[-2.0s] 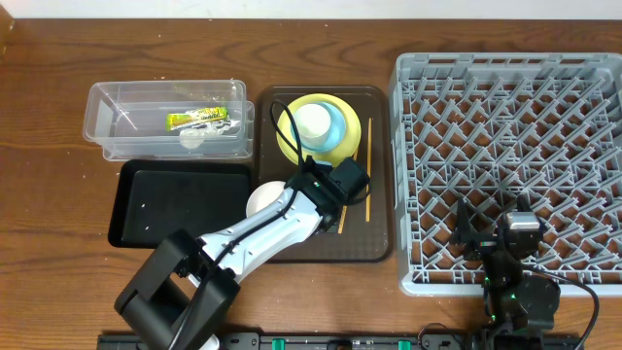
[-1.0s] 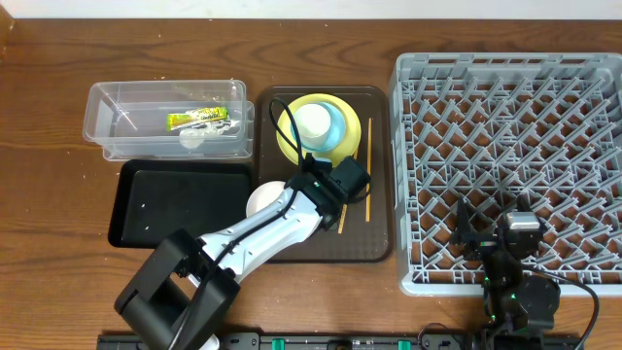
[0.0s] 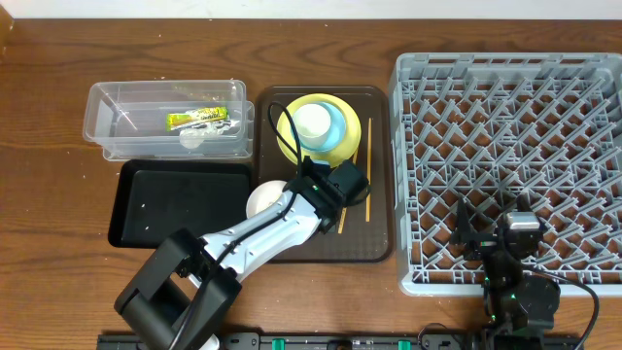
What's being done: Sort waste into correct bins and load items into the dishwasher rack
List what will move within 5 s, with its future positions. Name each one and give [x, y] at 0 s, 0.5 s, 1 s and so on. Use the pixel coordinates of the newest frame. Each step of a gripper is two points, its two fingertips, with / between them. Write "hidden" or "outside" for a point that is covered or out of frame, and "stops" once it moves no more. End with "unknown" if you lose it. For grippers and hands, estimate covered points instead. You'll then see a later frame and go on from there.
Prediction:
white bowl: [276, 208] [277, 204] [259, 188] [223, 184] [200, 183] [187, 178] [177, 185] [175, 191] [173, 189] [175, 184] [188, 174]
robot's left gripper: [304, 210]/[306, 210] [303, 213]/[304, 213] [301, 189]/[302, 189] [235, 162]/[236, 161] [205, 162]/[206, 161] [182, 156]/[183, 155] [174, 164]/[175, 163] [171, 167]/[171, 166] [169, 165]/[170, 164] [170, 164]/[171, 163] [184, 152]/[184, 152]

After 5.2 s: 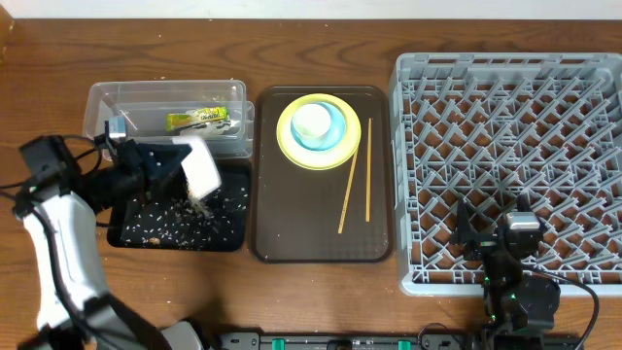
white bowl: [197, 168] [205, 165] [206, 166] [215, 171] [281, 205] [287, 210] [293, 215] [294, 219] stops
robot's left gripper: [188, 148]/[188, 147] [190, 144]/[190, 144] [191, 148]/[191, 147] [203, 151]/[203, 150] [292, 193]/[293, 192] [321, 218]/[322, 218] [308, 215]/[320, 216] [271, 184]/[278, 183] [234, 196]/[235, 196] [231, 206]/[232, 206] [235, 204]/[236, 204]

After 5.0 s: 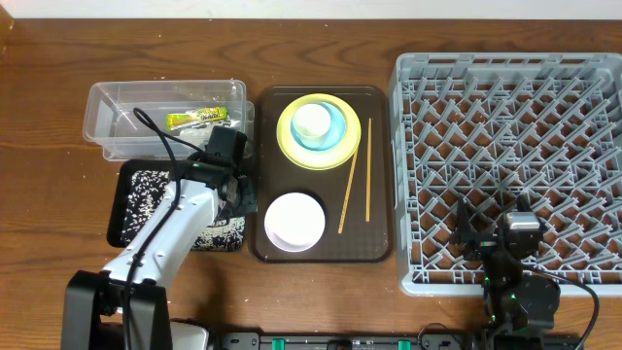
robot's left gripper: [235, 204]/[236, 204] [235, 208]/[236, 208] [236, 216]/[237, 216] [245, 215]/[247, 215] [243, 216]/[244, 216] [252, 192]/[253, 192] [268, 193]/[270, 193] [268, 172]/[289, 169] [219, 129]/[256, 124] [180, 129]/[226, 117] [176, 129]/[223, 117]
robot's right gripper: [461, 199]/[515, 197] [461, 199]/[515, 197] [461, 199]/[515, 197] [461, 199]/[515, 197] [461, 199]/[515, 197] [461, 199]/[515, 197] [461, 198]/[515, 197] [446, 202]/[494, 195] [448, 172]/[499, 171] [395, 141]/[403, 142] [351, 178]/[354, 179]

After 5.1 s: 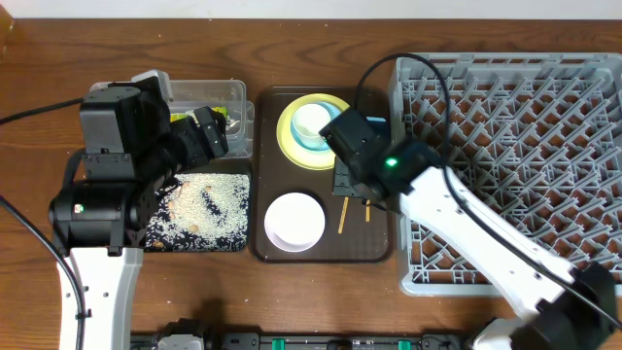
wooden chopstick: [350, 182] [350, 182] [350, 182] [350, 182] [351, 182] [352, 184] [363, 162] [395, 147] [432, 152] [440, 168] [443, 176]
robot's right gripper: [354, 178]/[358, 178] [351, 186]/[357, 186] [350, 182]/[356, 183] [348, 182]/[353, 183] [349, 185]/[354, 185] [352, 185]/[352, 185] [362, 168]/[362, 168] [398, 149]/[398, 149] [435, 153]/[435, 153] [449, 175]/[449, 175] [444, 171]/[451, 170]

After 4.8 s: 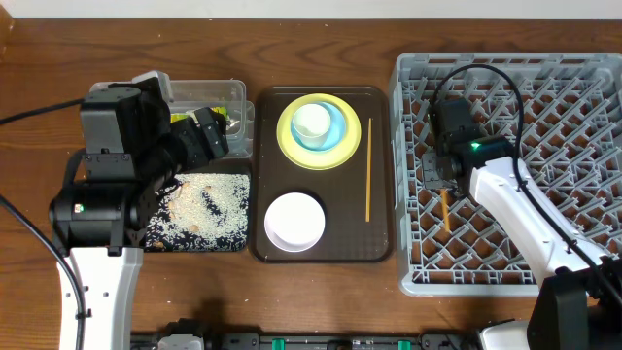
wooden chopstick: [368, 170] [368, 170] [368, 170] [368, 170] [368, 170] [366, 170] [366, 167] [374, 159] [415, 135] [446, 143] [444, 160]
robot's right gripper: [445, 171]/[451, 171] [441, 165]/[453, 163] [382, 137]/[396, 135] [362, 160]/[371, 159] [366, 175]/[375, 174] [362, 172]/[369, 172] [368, 173]/[368, 173] [366, 163]/[366, 163] [409, 132]/[409, 132] [454, 150]/[454, 150] [444, 162]/[444, 162]

